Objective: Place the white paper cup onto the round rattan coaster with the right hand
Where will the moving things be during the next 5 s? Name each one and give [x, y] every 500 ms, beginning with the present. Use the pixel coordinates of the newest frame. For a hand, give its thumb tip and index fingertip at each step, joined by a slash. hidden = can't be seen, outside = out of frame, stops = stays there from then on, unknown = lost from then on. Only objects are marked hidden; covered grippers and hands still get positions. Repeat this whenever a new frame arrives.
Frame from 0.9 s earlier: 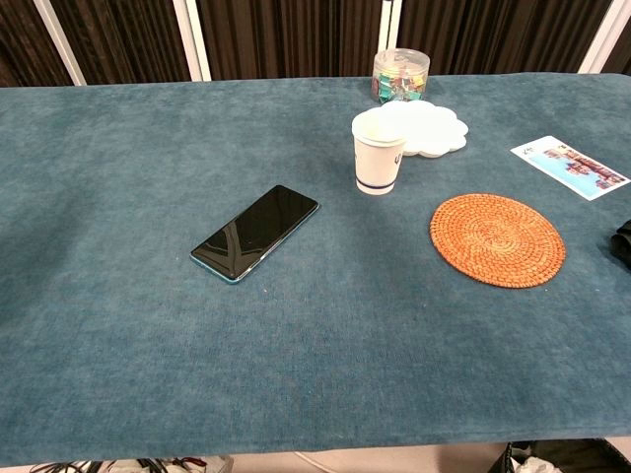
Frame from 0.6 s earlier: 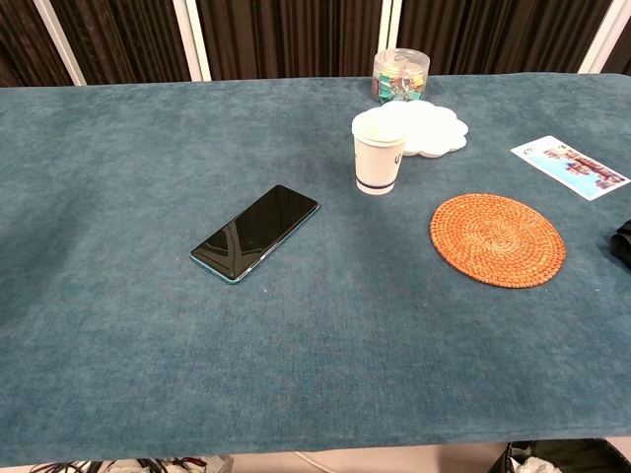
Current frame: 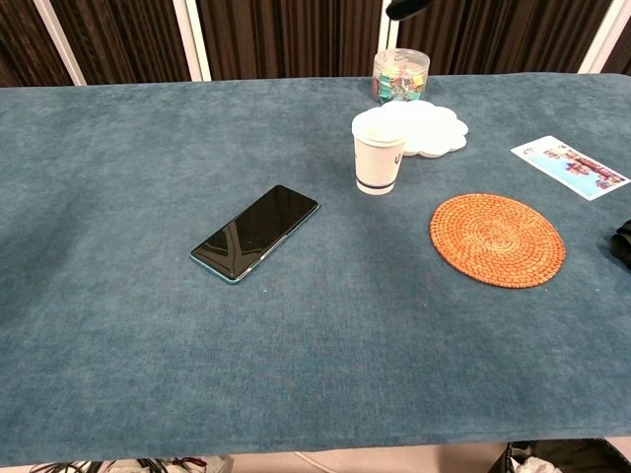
white paper cup: [379, 151] [379, 151] [379, 151] [379, 151] [379, 151] [379, 151] [373, 152] [374, 130] [470, 148] [505, 179] [508, 196]
five-fingered robot hand: [389, 13]/[404, 0] [420, 20]/[433, 0] [462, 104]/[471, 28] [446, 176]/[460, 91] [400, 186]/[425, 111] [361, 180]/[390, 110] [352, 162]/[378, 112] [353, 141]/[379, 88] [450, 162]/[474, 97] [486, 188]/[508, 131] [490, 214]/[495, 146]

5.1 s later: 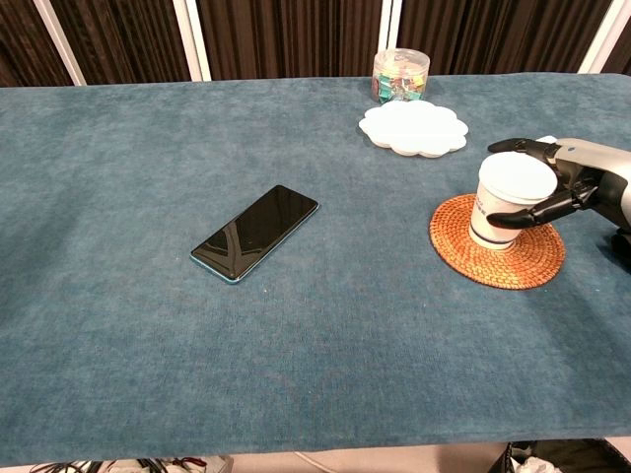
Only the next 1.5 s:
five-fingered robot hand: [489, 219]/[490, 148] [534, 167]/[525, 73] outside outside

